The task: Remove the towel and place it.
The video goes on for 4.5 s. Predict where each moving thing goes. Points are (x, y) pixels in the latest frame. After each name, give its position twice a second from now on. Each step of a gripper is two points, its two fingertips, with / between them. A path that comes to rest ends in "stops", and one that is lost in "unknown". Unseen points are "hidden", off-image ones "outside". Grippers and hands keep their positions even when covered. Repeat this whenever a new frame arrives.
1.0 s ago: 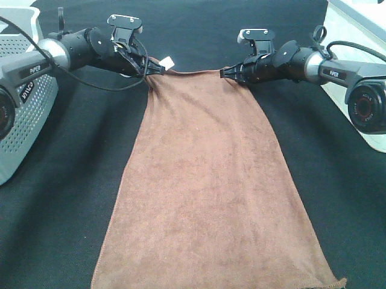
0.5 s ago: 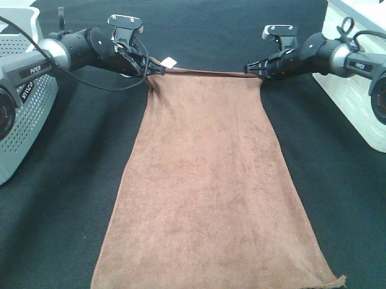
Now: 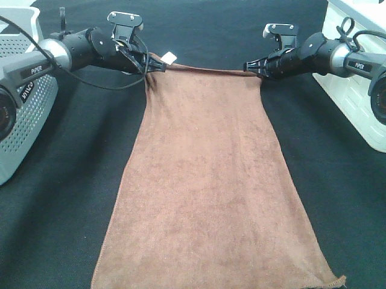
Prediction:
brown towel: (209, 199) (206, 191) (205, 194) stops
left gripper: (165, 69)/(164, 66) (165, 64)/(163, 62) (164, 62)/(156, 53) (164, 59)/(156, 48) outside outside outside outside outside outside
right gripper: (244, 68)/(245, 66) (245, 52)/(247, 49) (246, 53)/(254, 55) (246, 56)/(254, 49) outside outside outside outside outside outside

